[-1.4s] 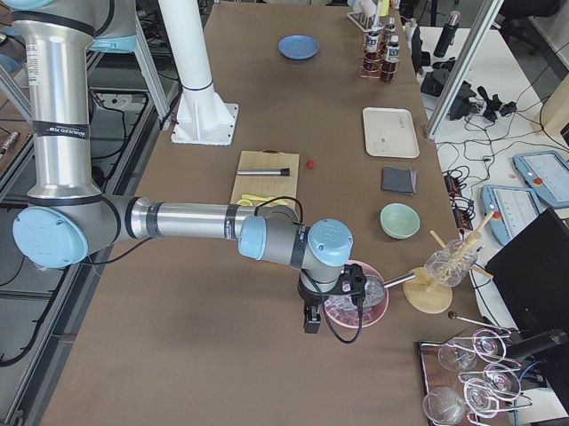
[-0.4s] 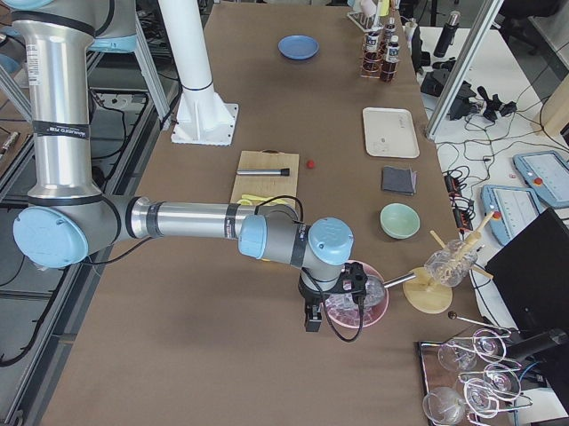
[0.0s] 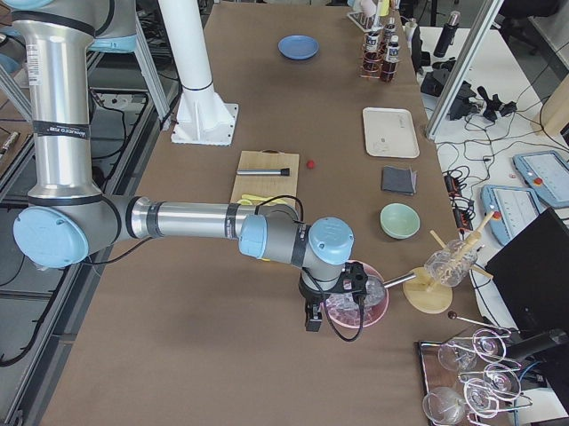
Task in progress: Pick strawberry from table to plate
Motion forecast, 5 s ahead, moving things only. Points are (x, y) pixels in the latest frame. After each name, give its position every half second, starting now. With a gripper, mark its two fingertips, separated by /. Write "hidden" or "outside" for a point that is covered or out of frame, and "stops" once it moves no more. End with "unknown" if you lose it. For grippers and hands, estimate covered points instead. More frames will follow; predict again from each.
robot's left gripper: (330, 1)/(332, 6) (330, 2)/(331, 8) (326, 4)/(324, 11) (324, 1)/(321, 9) (323, 0)/(319, 8) (321, 1)/(318, 9) (319, 11)/(316, 18) (313, 29)/(311, 35) (306, 36)/(303, 41) (302, 39)/(300, 42) (302, 41)/(302, 42)
robot's right gripper: (310, 289)/(311, 322) (310, 287)/(311, 321) (310, 287)/(312, 320) (309, 291)/(311, 324) (306, 293)/(308, 326) (301, 292)/(303, 326) (301, 281)/(302, 314) (305, 269)/(309, 301) (305, 267)/(310, 298) stops

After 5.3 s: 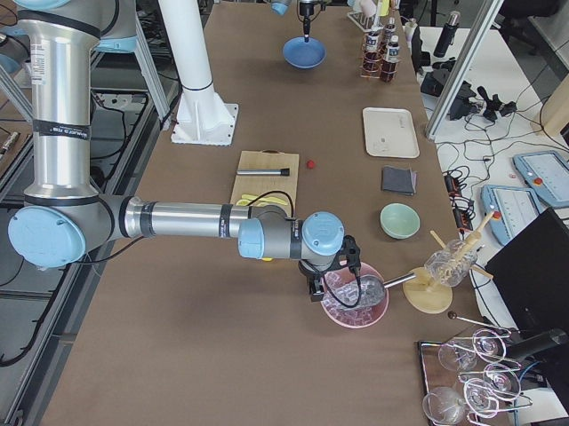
blue plate: (304, 52) (301, 74) (298, 95) (295, 109) (293, 120) stops
robot's left gripper: (305, 42)/(305, 43) (306, 56)/(306, 56) (299, 79)/(300, 80) (292, 102)/(292, 102) (292, 107)/(292, 107) (292, 108)/(292, 108) (292, 103)/(294, 109) (292, 101)/(295, 108) (293, 101)/(296, 108) (302, 90)/(305, 96) (310, 78)/(312, 84)
robot's right gripper: (307, 262)/(312, 293) (319, 233)/(324, 262) (328, 200)/(329, 225) (327, 169)/(326, 191) (318, 153)/(318, 173) (310, 150)/(310, 169) (309, 152)/(309, 170) (311, 157)/(311, 171) (311, 161)/(312, 167) (315, 136)/(315, 142) (300, 121)/(300, 126)

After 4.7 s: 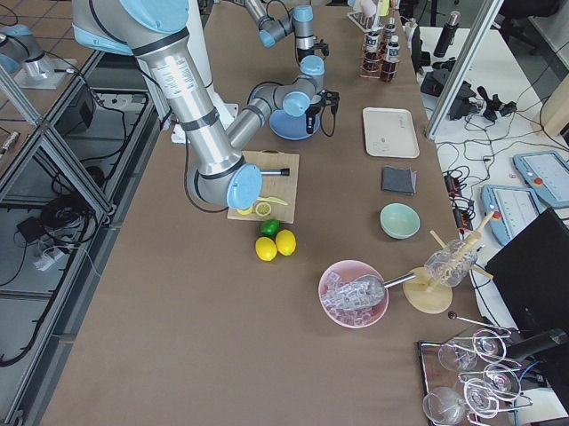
robot's left gripper: (307, 83)/(309, 90) (311, 76)/(312, 83) (309, 73)/(311, 80) (308, 71)/(309, 78) (307, 71)/(309, 78) (307, 71)/(309, 78) (309, 68)/(310, 75) (319, 42)/(320, 49) (328, 7)/(325, 14) outside/(323, 1) outside
robot's right gripper: (309, 126)/(309, 132) (298, 121)/(297, 126) (296, 121)/(295, 126) (293, 121)/(293, 126) (293, 121)/(292, 126) (294, 120)/(293, 127) (304, 106)/(301, 122) (329, 133)/(329, 153) (334, 204)/(340, 228) (326, 269)/(336, 299) (322, 281)/(332, 313)

